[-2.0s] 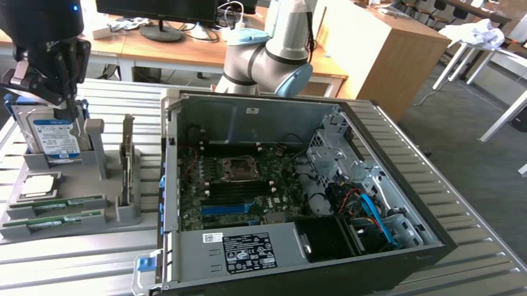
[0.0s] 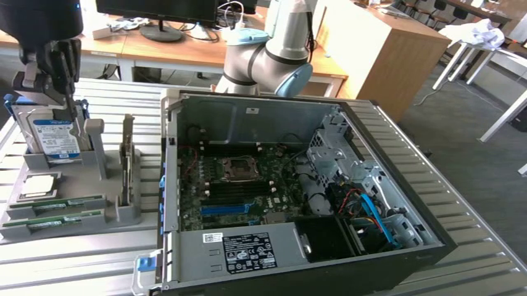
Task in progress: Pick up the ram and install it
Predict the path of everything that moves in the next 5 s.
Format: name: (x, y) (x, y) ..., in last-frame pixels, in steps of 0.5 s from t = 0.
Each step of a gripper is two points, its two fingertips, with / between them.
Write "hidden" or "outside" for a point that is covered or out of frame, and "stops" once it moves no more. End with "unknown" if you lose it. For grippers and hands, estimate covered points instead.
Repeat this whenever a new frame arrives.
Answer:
black robot gripper: (63, 120)/(66, 118) (63, 120)/(65, 118) (62, 121)/(65, 118) (61, 122)/(63, 119) (60, 123)/(62, 120) (59, 124)/(61, 121) (58, 125)/(60, 123) (55, 128)/(57, 125) (52, 130)/(54, 128) (49, 133)/(51, 130) (48, 136)/(50, 133)

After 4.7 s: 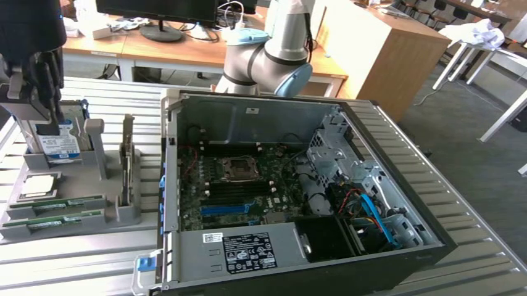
black robot gripper: (48, 134)/(50, 132) (48, 137)/(51, 134) (48, 139)/(51, 137) (49, 141)/(51, 139) (49, 143)/(52, 141) (50, 146)/(53, 144) (51, 149)/(54, 146) (52, 151)/(54, 148) (53, 153)/(55, 150) (54, 155)/(56, 152) (54, 157)/(56, 154)

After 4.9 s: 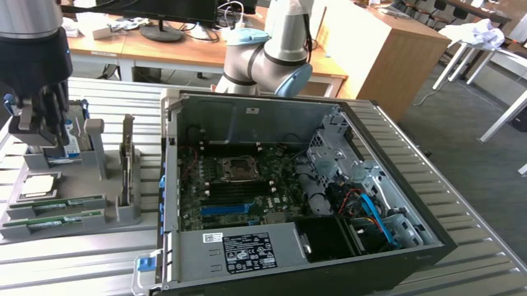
black robot gripper: (54, 156)/(56, 154) (55, 158)/(56, 155) (55, 159)/(57, 157) (55, 161)/(57, 158) (55, 162)/(56, 160) (54, 164)/(55, 162) (53, 165)/(54, 163) (52, 167)/(54, 164) stops

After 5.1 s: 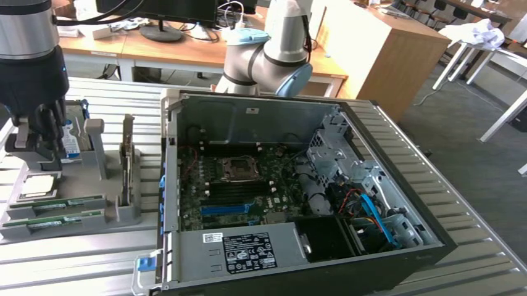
black robot gripper: (50, 169)/(53, 167) (50, 172)/(52, 169) (49, 174)/(51, 172) (48, 177)/(51, 175) (48, 180)/(50, 177) (48, 182)/(50, 179) (48, 183)/(50, 180) (48, 184)/(51, 182) stops

